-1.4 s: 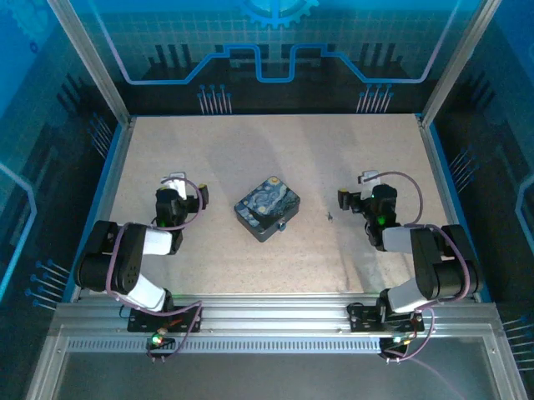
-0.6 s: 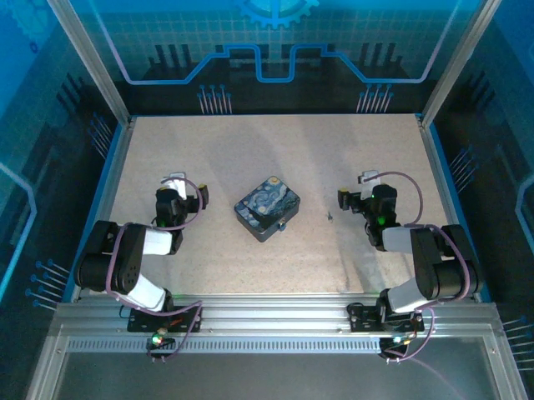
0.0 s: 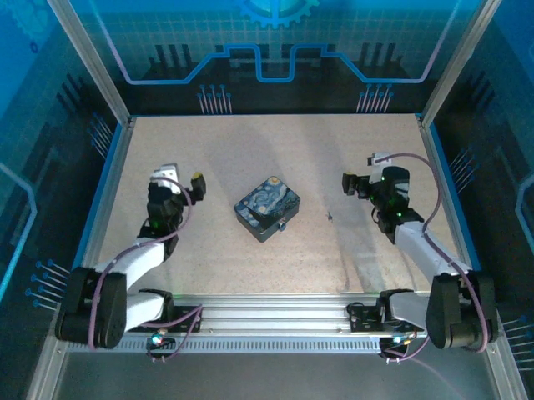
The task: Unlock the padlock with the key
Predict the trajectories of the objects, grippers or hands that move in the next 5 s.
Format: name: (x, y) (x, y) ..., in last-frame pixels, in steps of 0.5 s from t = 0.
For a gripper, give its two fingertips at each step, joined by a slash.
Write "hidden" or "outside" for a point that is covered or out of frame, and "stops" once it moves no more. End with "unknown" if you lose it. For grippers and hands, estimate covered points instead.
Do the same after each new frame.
small silver key: (330, 217) hidden hidden hidden hidden hidden (315, 207) (296, 195) (292, 195) (289, 195) (288, 193)
robot's left gripper: (166, 178)/(196, 175) (209, 195)/(231, 185) (220, 203)/(242, 193) (218, 204)/(240, 194) (218, 203)/(240, 193) (218, 201)/(241, 191) (231, 196)/(249, 186) (272, 189)/(280, 182) (287, 190)/(292, 186) (287, 189)/(287, 188) (287, 185)/(287, 185)
robot's right gripper: (349, 174)/(379, 172) (331, 207)/(353, 206) (322, 215)/(335, 214) (324, 221)/(335, 220) (328, 221)/(334, 220) (330, 217)/(330, 217) (318, 209)/(319, 209) (298, 196)/(298, 196) (292, 199)/(292, 199) stops

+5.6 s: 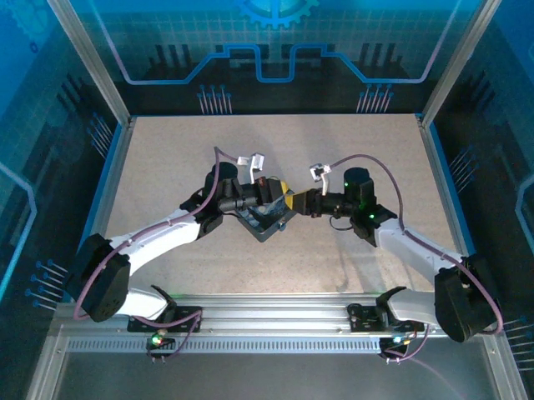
blue Starry Night tin box: (267, 208) (267, 208) (267, 208) (267, 208) (267, 208) (274, 205) (279, 203) (282, 201) (283, 200) (285, 191) (285, 187)
small blue padlock: (282, 226) (282, 226) (282, 226) (282, 226) (282, 226) (281, 226) (282, 225) (283, 223) (284, 223) (278, 212) (275, 206)
small silver key: (285, 195) (285, 195) (288, 198) (295, 202) (298, 205) (298, 205) (296, 205) (293, 206) (294, 197) (292, 194) (289, 183)
robot's left gripper: (287, 187)/(287, 187) (286, 187)/(286, 187) (272, 189)/(284, 187) (229, 214)/(250, 203) (236, 220)/(254, 208) (239, 203)/(253, 192) (253, 181)/(267, 172) (238, 187)/(254, 180) (264, 230)/(279, 224) (267, 205)/(281, 198) (261, 203)/(276, 199)
robot's right gripper: (287, 200)/(290, 198) (287, 199)/(288, 199) (290, 200)/(291, 200) (298, 205)/(299, 205) (301, 208)/(301, 208) (301, 208)/(301, 208) (301, 208)/(301, 208) (297, 211)/(297, 211) (296, 200)/(296, 200) (295, 199)/(296, 199) (290, 187)/(291, 187)

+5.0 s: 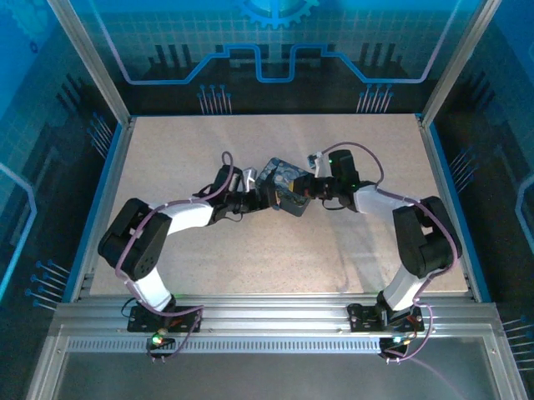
blue Starry Night tin box: (285, 187) (285, 187) (285, 187) (285, 187) (285, 187) (285, 186) (285, 187) (285, 193) (283, 196) stops
small silver key: (289, 183) (287, 185) (287, 186) (287, 186) (287, 186) (287, 186) (291, 191) (301, 204) (306, 219) (302, 224) (298, 222)
robot's left gripper: (261, 203)/(276, 199) (265, 204)/(280, 203) (267, 209)/(283, 210) (270, 205)/(284, 208) (274, 207)/(284, 209) (277, 206)/(283, 207) (279, 207)/(283, 207) (280, 214)/(285, 214) (282, 218)/(286, 216) stops
robot's right gripper: (290, 187)/(290, 187) (289, 189)/(289, 189) (289, 190)/(289, 190) (289, 190)/(289, 190) (289, 190)/(289, 190) (289, 190)/(289, 190) (290, 189)/(291, 189) (305, 201)/(306, 201) (306, 226)/(306, 226) (300, 231)/(300, 230) (297, 227)/(297, 227)

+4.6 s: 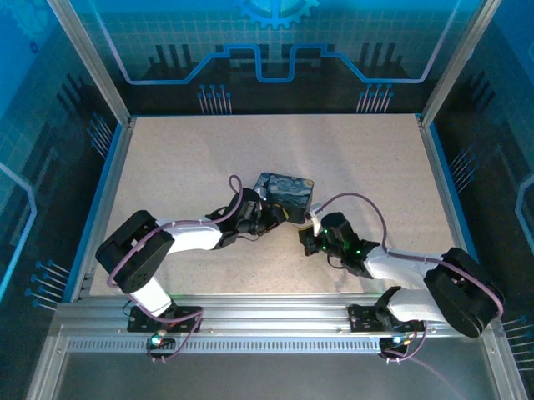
small silver key: (300, 225) (297, 222) (295, 219) (295, 218) (294, 218) (292, 217) (292, 216) (291, 214) stops
robot's right gripper: (300, 231)/(300, 231) (297, 227)/(297, 226) (296, 225)/(296, 225) (296, 225)/(296, 225) (295, 224)/(295, 224) (294, 224)/(294, 224) (293, 223)/(294, 223) (293, 221)/(293, 221) (292, 219)/(292, 218) (289, 216)/(289, 216) (290, 222)/(291, 222)

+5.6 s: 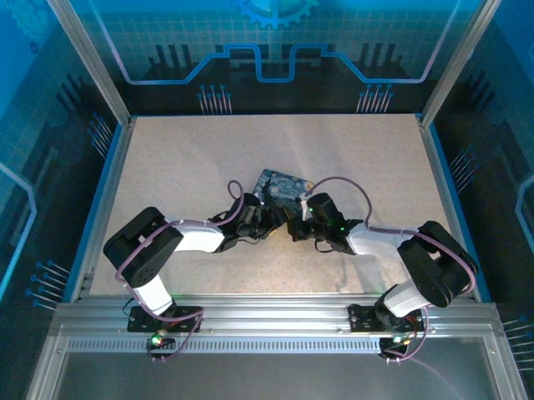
robot's left gripper: (278, 225)/(287, 218) (270, 229)/(277, 221) (274, 226)/(278, 219) (276, 225)/(279, 219) (277, 222)/(278, 220) (274, 222)/(275, 220) stops
robot's right gripper: (288, 225)/(288, 225) (286, 228)/(286, 228) (286, 229)/(286, 229) (285, 230)/(285, 230) (282, 230)/(285, 230) (288, 226)/(301, 225) (293, 221)/(316, 212) (300, 226)/(324, 207) (286, 241)/(303, 213) (277, 244)/(288, 222) (277, 235)/(282, 226)

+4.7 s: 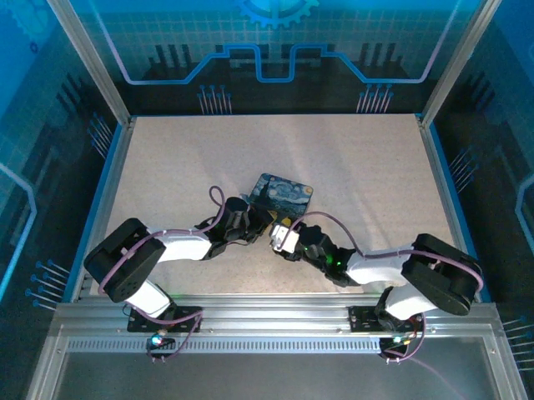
robot's right gripper: (275, 239)/(283, 222) (278, 233)/(281, 226) (277, 229)/(278, 227) (278, 226)/(278, 225) (279, 224)/(279, 224) (280, 222)/(280, 222) (282, 226)/(286, 221) (287, 231)/(296, 221) (284, 235)/(292, 224) (278, 234)/(284, 224) (279, 229)/(282, 224)

